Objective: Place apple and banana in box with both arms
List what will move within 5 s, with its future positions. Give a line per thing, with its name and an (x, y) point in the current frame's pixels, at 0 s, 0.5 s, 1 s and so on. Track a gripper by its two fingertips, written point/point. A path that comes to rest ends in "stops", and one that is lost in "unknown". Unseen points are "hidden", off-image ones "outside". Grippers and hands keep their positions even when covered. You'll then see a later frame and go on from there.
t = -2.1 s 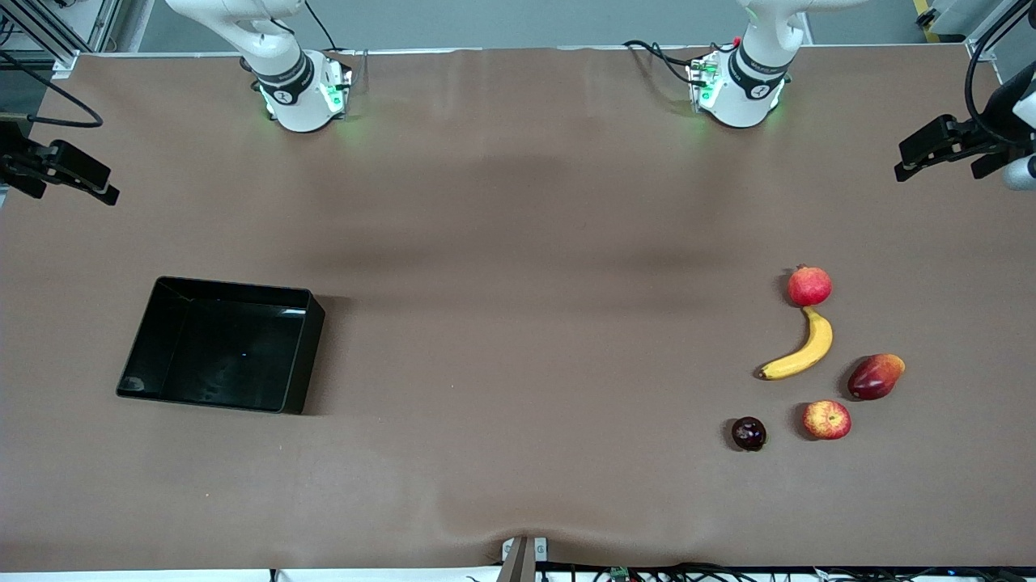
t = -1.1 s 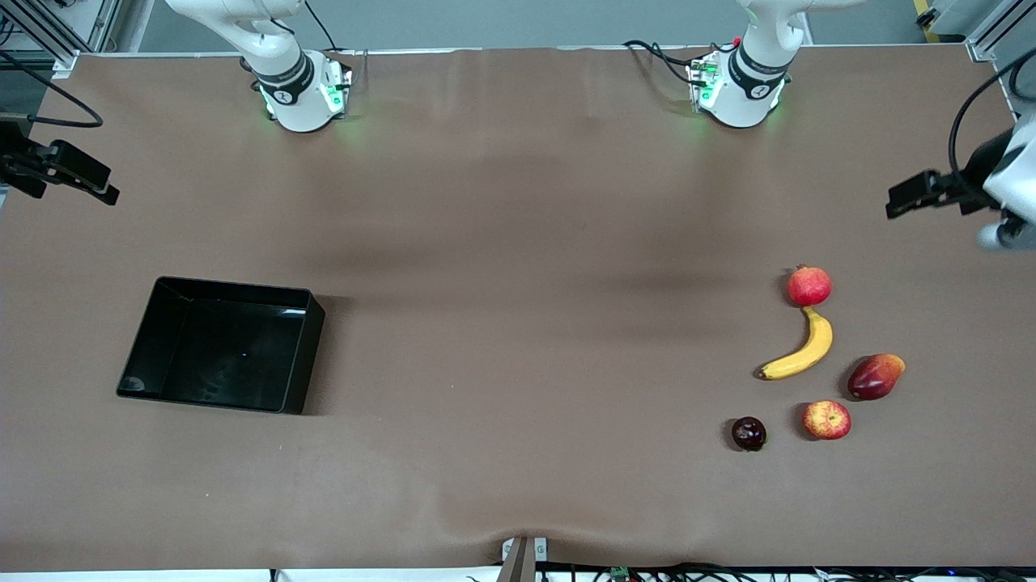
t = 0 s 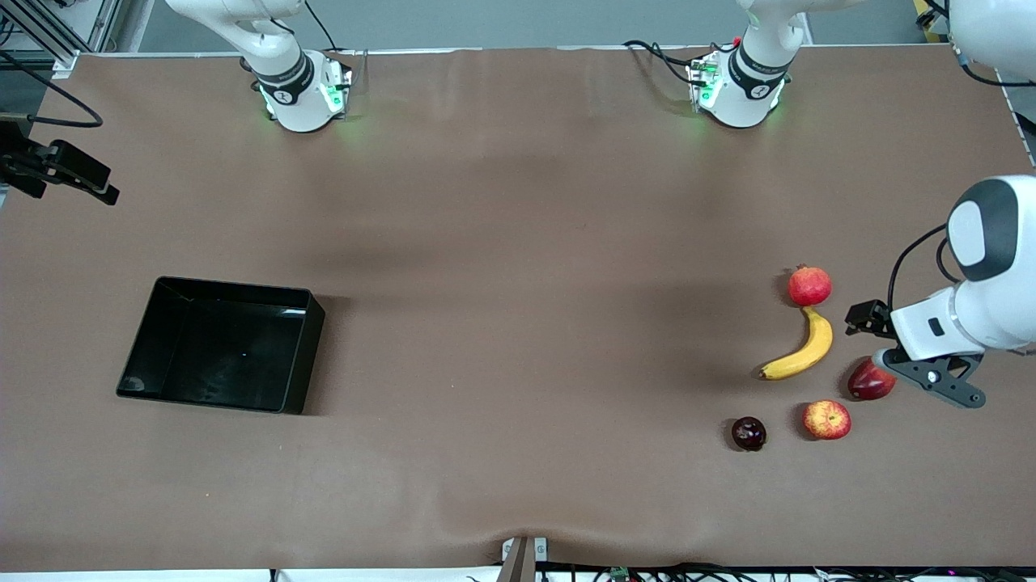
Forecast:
black box: (222, 344) (222, 344) (222, 344) (222, 344) (222, 344) (222, 344) (222, 344) (223, 343) (245, 343) (326, 347) (445, 328)
red-yellow apple: (827, 420) (827, 420) (827, 420) (827, 420) (827, 422) (837, 429) (839, 407) (818, 374) (783, 343) (762, 316) (742, 304)
robot's left gripper: (851, 332)/(905, 358) (849, 369)/(896, 404) (837, 401)/(879, 437) (819, 404)/(857, 438) (813, 408)/(846, 438) (824, 417)/(856, 446) (828, 395)/(862, 424) (802, 360)/(842, 382) (761, 330)/(804, 346) (747, 305)/(790, 320) (722, 294)/(765, 308)
robot's right gripper: (46, 192)/(113, 198) (46, 192)/(113, 198) (59, 210)/(124, 216) (26, 251)/(84, 261) (66, 299)/(115, 305) (115, 330)/(158, 335) (127, 339)/(168, 342) (138, 338)/(160, 339) (163, 343)/(165, 343) (239, 362)/(241, 361) (374, 331)/(376, 331)

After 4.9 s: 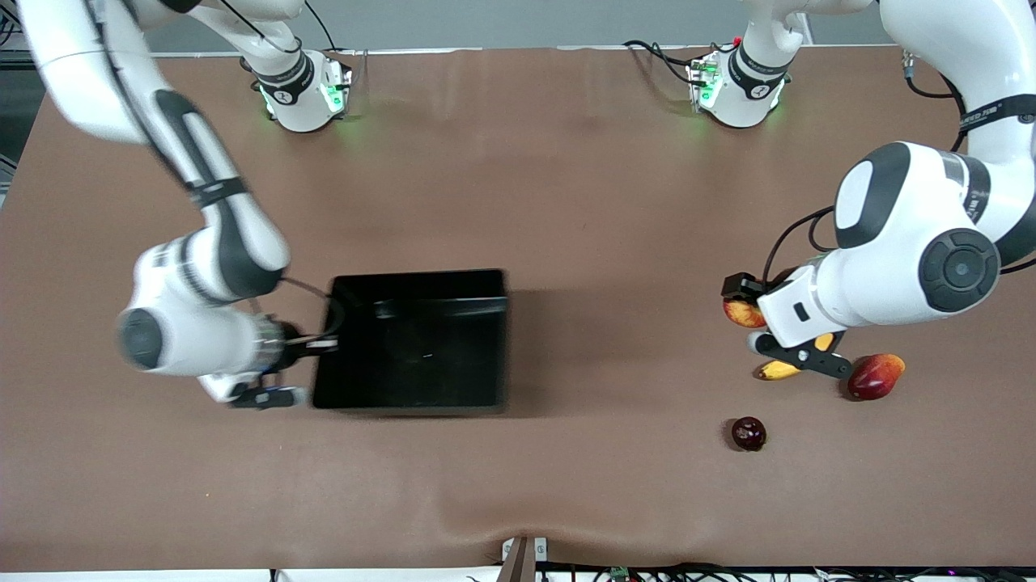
black box: (413, 341) (526, 294) (570, 280) stops
red-yellow apple: (748, 307) (728, 297) (701, 280) (649, 270) (622, 273) hidden hidden hidden hidden (604, 281) (604, 281)
robot's left gripper: (729, 297)/(772, 311) (709, 286)/(753, 298) (680, 279)/(725, 282) (630, 273)/(672, 265) (603, 282)/(640, 266) (594, 296)/(624, 275) (592, 302)/(618, 278) (593, 298)/(619, 274) (590, 310)/(622, 279) (637, 329)/(675, 296) (744, 336)/(791, 315)
robot's right gripper: (332, 347)/(334, 346) (441, 293)/(443, 293) (488, 274)/(490, 274) (481, 279)/(500, 280) (419, 305)/(464, 311) (280, 316)/(330, 318) (124, 285)/(182, 287) (53, 203)/(115, 207) (50, 196)/(112, 201) (61, 186)/(123, 191) (59, 192)/(121, 197)

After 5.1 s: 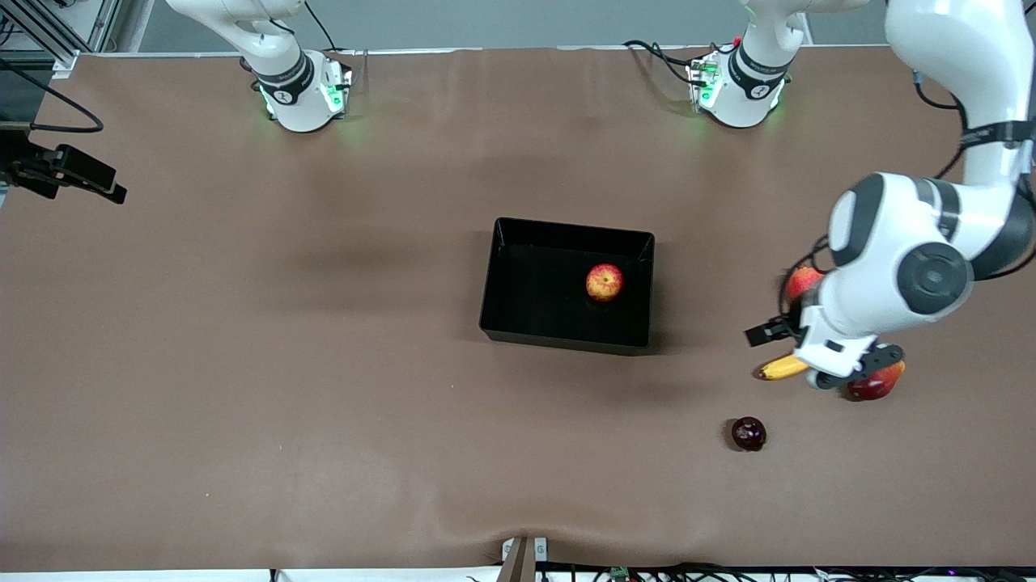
yellow banana: (805, 348) (805, 348) (805, 348) (805, 348) (805, 348) (809, 353) (807, 366) (755, 350) (703, 334) (652, 321) (603, 308)
robot's left gripper: (755, 336)/(803, 318) (799, 328)/(848, 325) (807, 332)/(853, 343) (797, 344)/(837, 370) (796, 339)/(828, 368) (806, 352)/(819, 367) (817, 370)/(829, 389) (803, 353)/(818, 372) (712, 333)/(732, 343) (625, 304)/(646, 304) (576, 292)/(596, 288)

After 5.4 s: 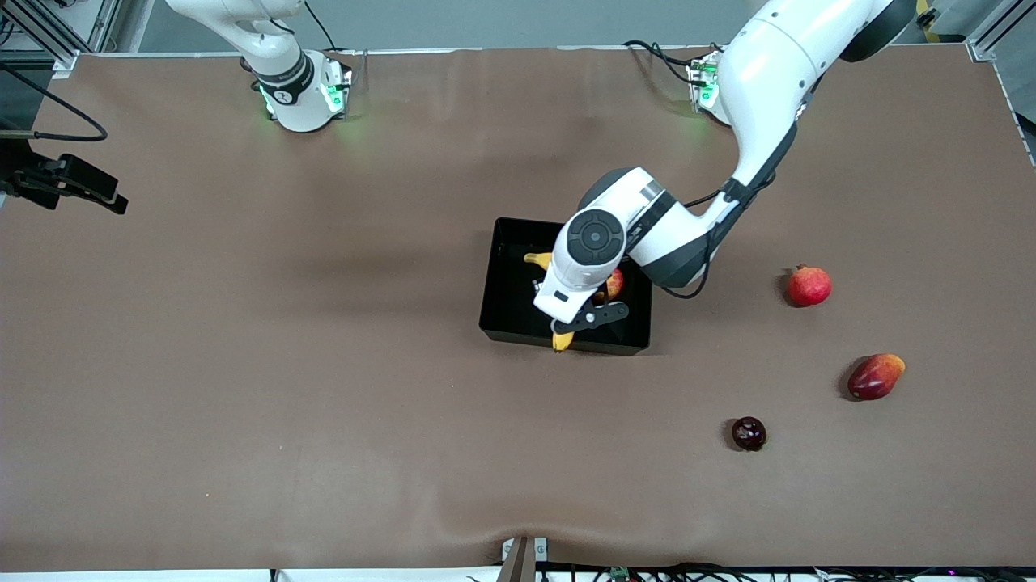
yellow banana: (560, 297) (542, 290) (533, 284) stops
robot's left gripper: (556, 290)/(575, 285) (542, 282)/(561, 278) (532, 272)/(550, 267) (535, 282)/(552, 277) (525, 294)/(562, 283) (606, 310)/(656, 292) (746, 275)/(804, 247) (849, 252)/(917, 229) (888, 228)/(961, 212) (894, 192)/(967, 181) (887, 176)/(959, 167)

